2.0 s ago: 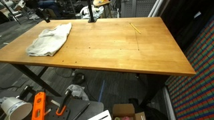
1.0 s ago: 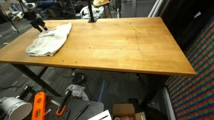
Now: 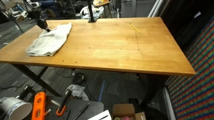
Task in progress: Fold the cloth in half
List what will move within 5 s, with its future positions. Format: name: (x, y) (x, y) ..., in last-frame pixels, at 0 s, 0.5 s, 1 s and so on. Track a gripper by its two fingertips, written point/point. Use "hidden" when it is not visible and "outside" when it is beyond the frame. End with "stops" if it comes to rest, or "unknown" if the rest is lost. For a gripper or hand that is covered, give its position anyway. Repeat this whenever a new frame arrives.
gripper: (49, 31)/(49, 31) (52, 29)/(51, 29) (54, 24)/(53, 24) (53, 23)/(53, 23) (55, 22)/(55, 22) (58, 22)/(58, 22) (58, 22)/(58, 22) (57, 23)/(57, 23) (58, 22)/(58, 22) stops

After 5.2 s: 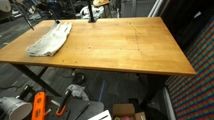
gripper: (59, 23)/(59, 23) (59, 24)/(58, 23) (61, 16)/(58, 14) (65, 21)/(62, 19) (67, 24)/(65, 24) (69, 26)/(68, 25) (70, 25)/(70, 25) (72, 24)/(71, 24) stops

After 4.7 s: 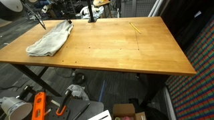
gripper: (71, 23)/(71, 23) (71, 23)/(71, 23) (71, 23)/(71, 23) (71, 23)/(71, 23) (71, 23)/(71, 23) (71, 22)/(71, 22) (72, 23)/(72, 23) (72, 23)/(72, 23) (72, 25)/(72, 24) (71, 21)/(70, 20) (74, 17)/(71, 18)

